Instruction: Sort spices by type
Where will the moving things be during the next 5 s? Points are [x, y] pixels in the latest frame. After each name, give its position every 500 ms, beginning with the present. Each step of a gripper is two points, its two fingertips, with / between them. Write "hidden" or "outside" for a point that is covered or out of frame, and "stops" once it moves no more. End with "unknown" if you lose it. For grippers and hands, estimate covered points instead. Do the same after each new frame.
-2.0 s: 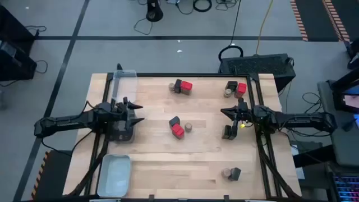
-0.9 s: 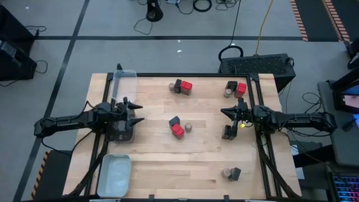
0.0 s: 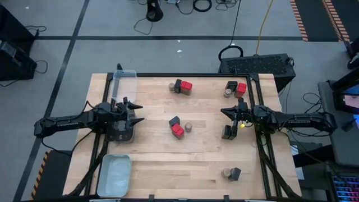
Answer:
robot's left gripper: [144, 108]/[145, 119] [144, 108]/[145, 119] [144, 107]/[145, 118] [143, 104]/[143, 111] [141, 110]/[137, 121] [146, 108]/[144, 122] [148, 108]/[147, 122] [151, 111]/[150, 124] stops
robot's right gripper: [220, 110]/[220, 110] [220, 110]/[220, 110] [222, 105]/[222, 105] [223, 100]/[223, 100] [211, 114]/[212, 107] [224, 128]/[227, 120] [219, 135]/[220, 126] [228, 133]/[231, 123] [235, 137]/[237, 124] stops

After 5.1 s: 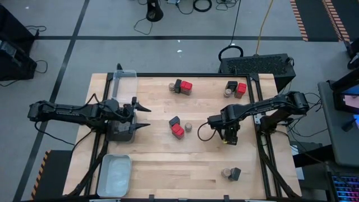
black spice tin with green label: hidden hidden hidden hidden hidden [194, 107] [167, 108] [152, 106] [154, 124] [153, 135] [152, 134]
black spice tin with teal label: [227, 132] [226, 132] [226, 132] [224, 132] [220, 131] [216, 130] stops
robot's left gripper: [152, 112]/[151, 125] [152, 112]/[151, 125] [152, 112]/[151, 125] [152, 112]/[151, 124] [149, 107]/[150, 119] [140, 97]/[145, 109] [120, 82]/[130, 88] [129, 89]/[133, 98] [146, 107]/[148, 117] [151, 113]/[150, 123] [153, 120]/[151, 129]
robot's right gripper: [233, 138]/[235, 126] [234, 139]/[236, 126] [235, 137]/[237, 128] [240, 134]/[242, 125] [221, 119]/[224, 110] [202, 111]/[205, 102] [170, 113]/[168, 103] [157, 110]/[156, 101] [161, 127]/[157, 118] [161, 136]/[155, 128] [159, 134]/[154, 125]

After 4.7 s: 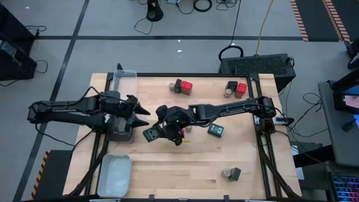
black spice tin with green label: [151, 134] [153, 134] [160, 112] [164, 102] [158, 106] [167, 106] [177, 104] hidden hidden [164, 113] [155, 130]
robot's left gripper: [151, 115]/[149, 124] [153, 118]/[151, 128] [142, 100]/[145, 112] [144, 101]/[146, 113] [141, 102]/[144, 114] [141, 102]/[144, 114] [141, 102]/[144, 114] [141, 102]/[144, 114] [144, 101]/[146, 114] [144, 103]/[145, 115] [149, 111]/[149, 121]
robot's right gripper: [159, 135]/[154, 126] [161, 134]/[156, 125] [164, 115]/[163, 106] [168, 102]/[169, 93] [160, 108]/[160, 100] [174, 111]/[173, 103] [185, 106]/[185, 97] [191, 106]/[190, 98] [180, 107]/[179, 99] [167, 116]/[163, 107] [162, 133]/[156, 124]

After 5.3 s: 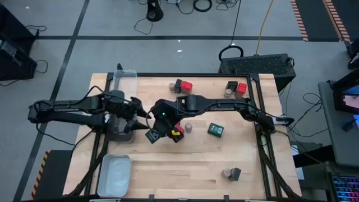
black spice tin with green label: [154, 135] [151, 134] [150, 134] [150, 135] [150, 130] [134, 116] [129, 110] [125, 105] [123, 103] stops
robot's left gripper: [151, 119]/[149, 128] [153, 125]/[149, 135] [153, 128]/[149, 136] [152, 130]/[150, 134] [150, 126]/[149, 129] [131, 112]/[131, 116] [125, 108]/[125, 113] [123, 102]/[124, 107] [121, 102]/[122, 107] [113, 99]/[115, 104] [116, 102]/[116, 107]
robot's right gripper: [162, 136]/[155, 127] [158, 135]/[151, 126] [158, 135]/[151, 126] [157, 135]/[150, 126] [163, 128]/[156, 115] [168, 120]/[164, 108] [167, 122]/[162, 110] [167, 126]/[162, 114] [166, 127]/[161, 115] [155, 123]/[152, 110] [133, 103]/[133, 88]

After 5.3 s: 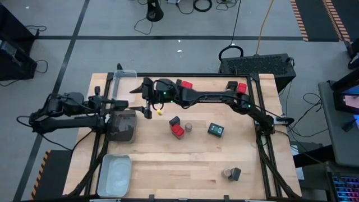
black spice tin with green label: [121, 105] [124, 106] [125, 106] [125, 106] [125, 106] [125, 107] [126, 109] [126, 111] [128, 113] [129, 114] [130, 114]
robot's left gripper: [120, 103]/[120, 108] [123, 104]/[124, 109] [123, 104]/[123, 108] [123, 104]/[123, 108] [123, 104]/[123, 109] [123, 103]/[123, 109] [117, 97]/[119, 106] [112, 92]/[115, 102] stops
robot's right gripper: [130, 106]/[130, 92] [128, 110]/[128, 97] [126, 114]/[126, 101] [126, 112]/[126, 103] [126, 109]/[127, 102] [127, 107]/[127, 103] [129, 107]/[129, 103] [129, 111]/[129, 107] [130, 114]/[131, 110] stops

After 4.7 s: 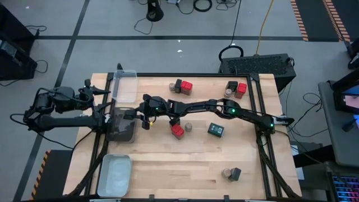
robot's right gripper: [132, 115]/[133, 111] [133, 115]/[133, 112] [133, 115]/[133, 110] [133, 115]/[133, 110] [133, 115]/[133, 110] [133, 115]/[133, 110] [133, 115]/[134, 108] [132, 120]/[132, 113] [137, 110]/[137, 107] [140, 108]/[140, 108] [140, 109]/[140, 109]

